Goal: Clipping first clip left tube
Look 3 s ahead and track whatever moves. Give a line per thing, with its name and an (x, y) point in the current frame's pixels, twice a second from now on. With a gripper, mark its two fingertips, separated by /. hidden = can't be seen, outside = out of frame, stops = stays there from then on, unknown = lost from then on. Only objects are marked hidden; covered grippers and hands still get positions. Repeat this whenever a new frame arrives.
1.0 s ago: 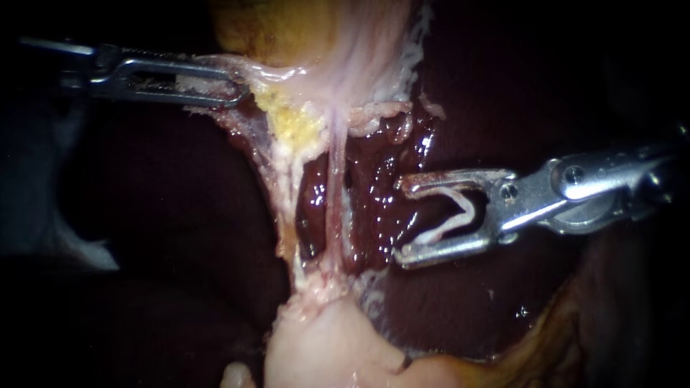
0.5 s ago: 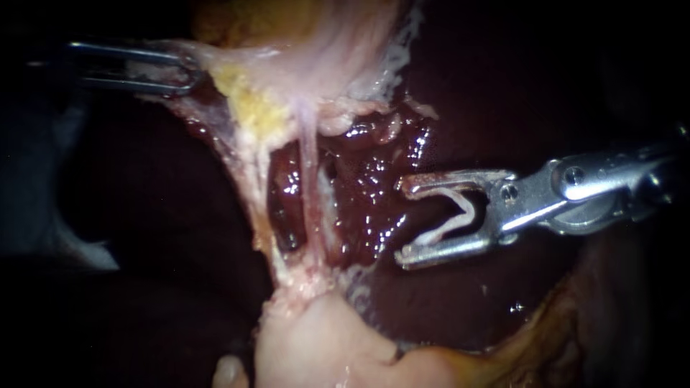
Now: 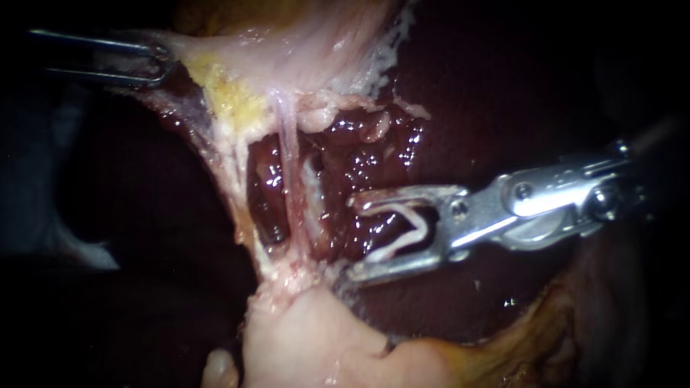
white surgical clip: (398, 227) (347, 234) (315, 239) (270, 276) (241, 282) (225, 287) (208, 291)
right gripper: (350, 203)/(349, 276) (300, 210)/(297, 281) (274, 217)/(266, 282) (229, 252)/(232, 316) (201, 262)/(204, 324) (187, 273)/(185, 317) (174, 285)/(167, 310)

